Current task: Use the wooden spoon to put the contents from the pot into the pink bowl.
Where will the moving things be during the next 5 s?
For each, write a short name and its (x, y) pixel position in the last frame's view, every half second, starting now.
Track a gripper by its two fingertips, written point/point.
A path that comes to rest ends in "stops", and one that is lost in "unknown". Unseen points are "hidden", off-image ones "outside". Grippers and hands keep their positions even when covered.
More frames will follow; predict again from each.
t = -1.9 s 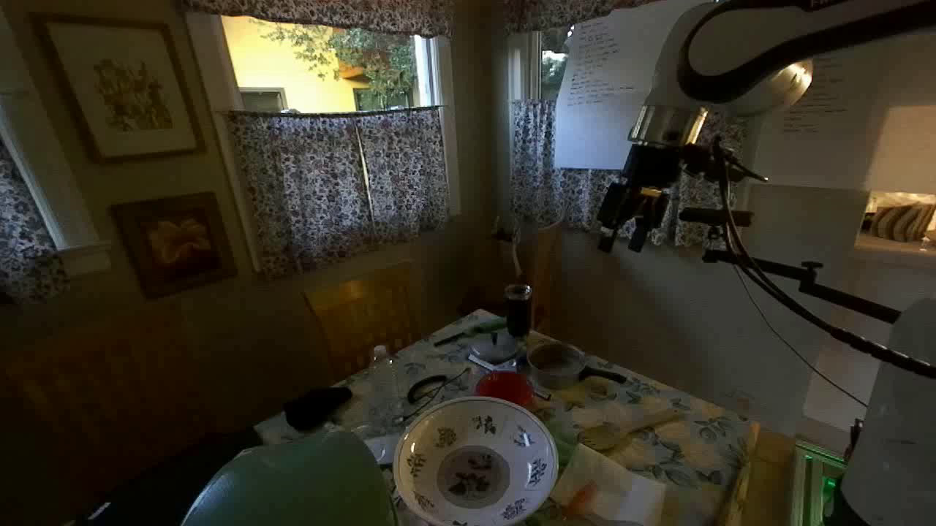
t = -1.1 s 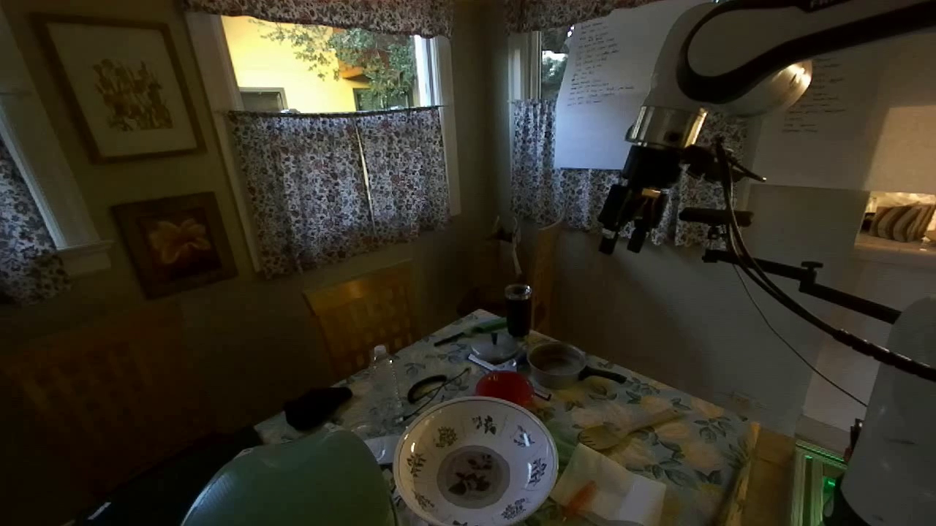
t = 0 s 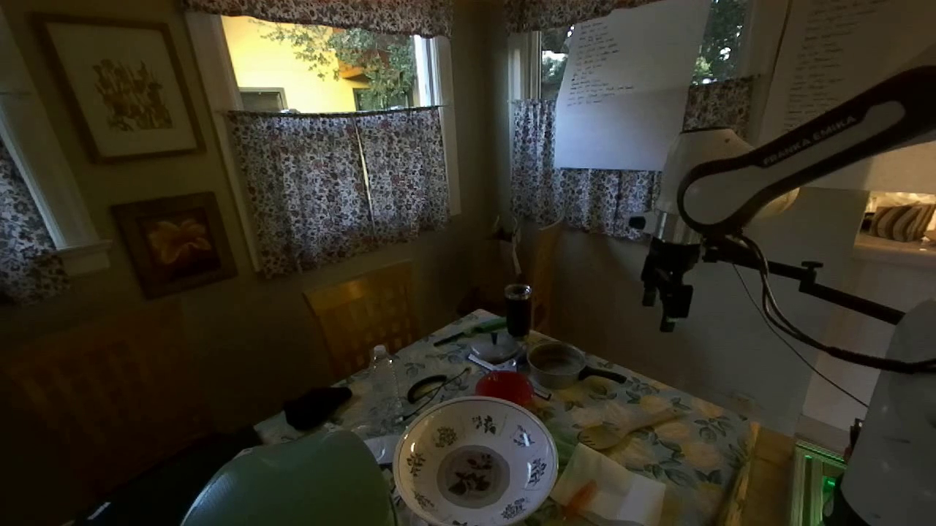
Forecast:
gripper: (649, 305)/(665, 329) (650, 311)/(662, 335) (641, 305)/(652, 330) (634, 321)/(648, 348) (629, 345)/(648, 371) (636, 359)/(661, 385) (632, 367)/(656, 395) (629, 381)/(651, 408) (629, 387)/(652, 413) (629, 399)/(655, 425) (626, 405)/(651, 430)

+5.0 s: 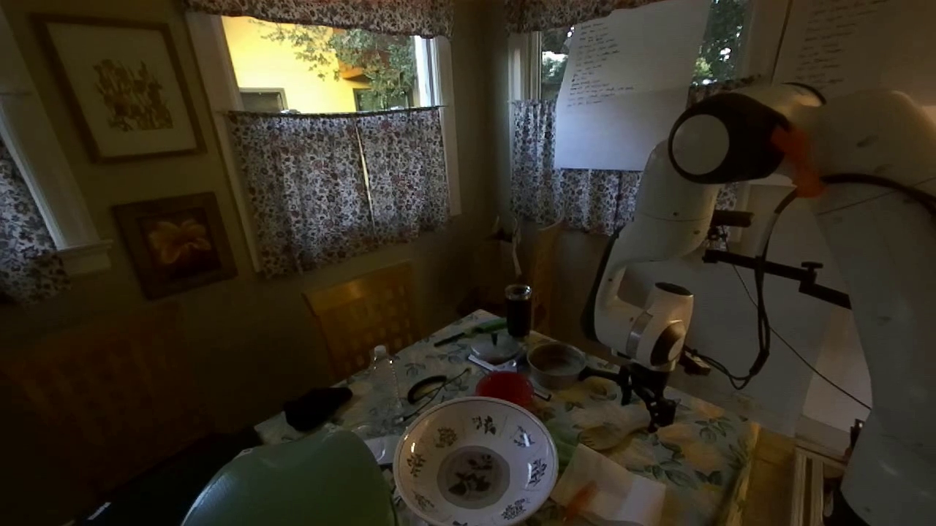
wooden spoon: (623, 430) (623, 430) (623, 430) (633, 433) (644, 436) stops
gripper: (626, 405)/(651, 430) (628, 416)/(640, 428) (630, 419)/(640, 429) (631, 419)/(638, 427) (651, 428)/(659, 436) (651, 410)/(657, 418) (649, 408)/(659, 420) (646, 414)/(662, 430) (649, 421)/(666, 437) (648, 425)/(663, 438) (651, 431)/(659, 437)

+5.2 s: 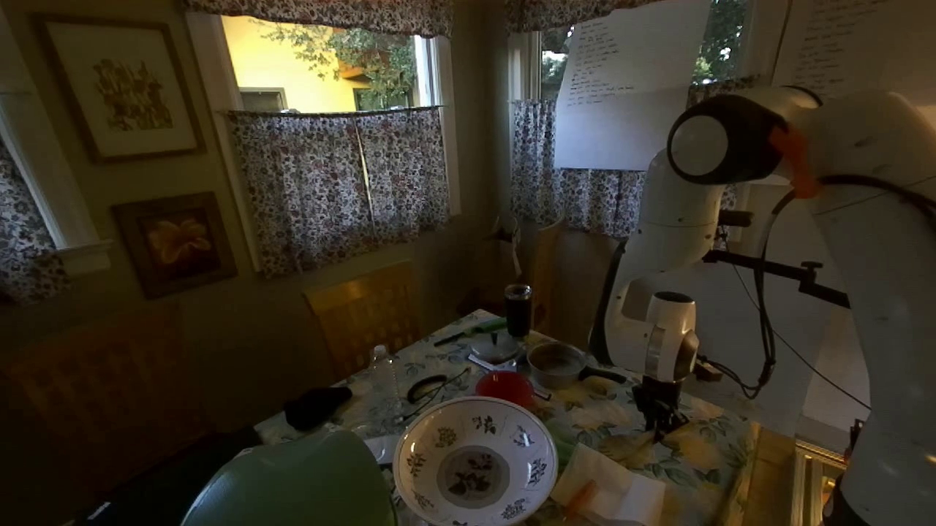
wooden spoon: (648, 437) (645, 425) (639, 405) (619, 365) (601, 330) (600, 331) (589, 327) (584, 326) (587, 330) stops
gripper: (651, 431)/(658, 437) (648, 421)/(655, 428) (645, 401)/(650, 407) (628, 359)/(631, 365) (612, 330)/(613, 335) (612, 331)/(613, 336) (601, 323)/(602, 329) stops

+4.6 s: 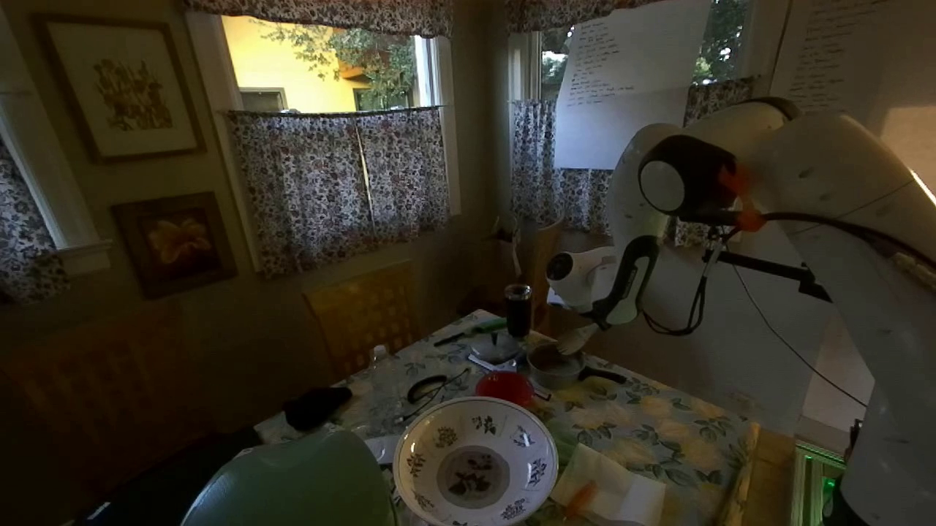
wooden spoon: (589, 332) (586, 337) (580, 344) (577, 349) (574, 352) (571, 351) (565, 349) (558, 345) (551, 341) (543, 343) (533, 349)
gripper: (599, 319)/(604, 324) (596, 324)/(601, 329) (589, 330)/(594, 335) (587, 338)/(592, 344) (581, 345)/(585, 350) (582, 346)/(585, 352) (574, 349)/(576, 354) (567, 341)/(568, 347) (561, 335)/(563, 340) (550, 340)/(553, 346) (544, 343)/(548, 348)

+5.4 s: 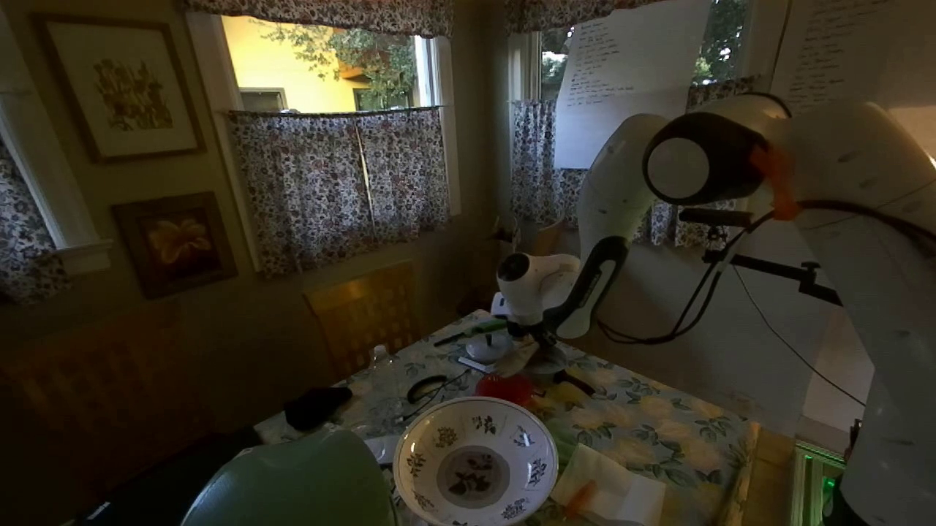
wooden spoon: (524, 352) (518, 350) (513, 349) (514, 346) (524, 342) (537, 339) (552, 341) (566, 343) (562, 335) (570, 316) (569, 332)
gripper: (539, 340)/(544, 345) (529, 339)/(535, 344) (517, 334)/(524, 339) (513, 327)/(519, 332) (527, 323)/(534, 328) (536, 321)/(542, 327) (555, 319)/(559, 326) (577, 341)/(581, 348) (571, 334)/(571, 340) (581, 314)/(581, 319) (578, 331)/(578, 336)

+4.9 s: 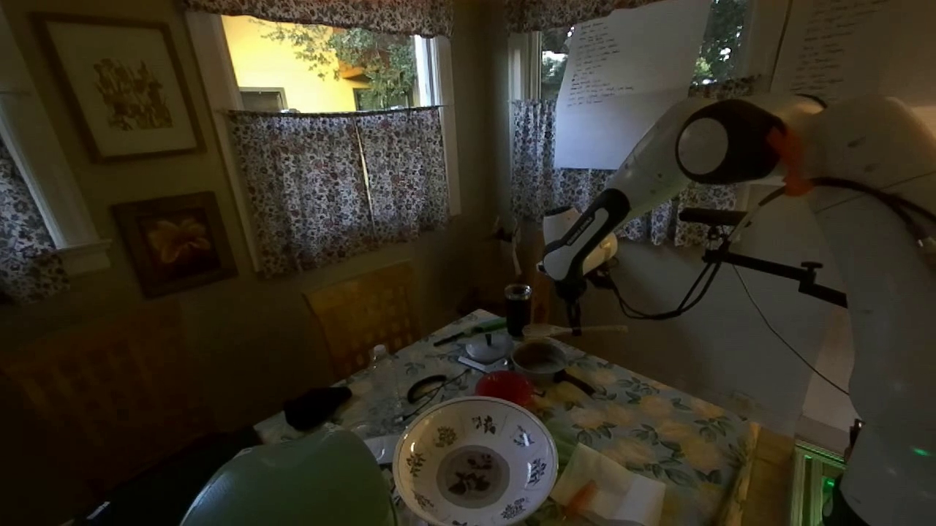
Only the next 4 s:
wooden spoon: (569, 330) (569, 344) (571, 350) (568, 351) stops
gripper: (578, 329)/(579, 334) (581, 342)/(582, 346) (583, 349)/(585, 353) (580, 347)/(581, 351) (581, 346)/(583, 350) (578, 344)/(580, 348) (573, 338)/(578, 350) (561, 328)/(564, 344) (562, 291)/(555, 307)

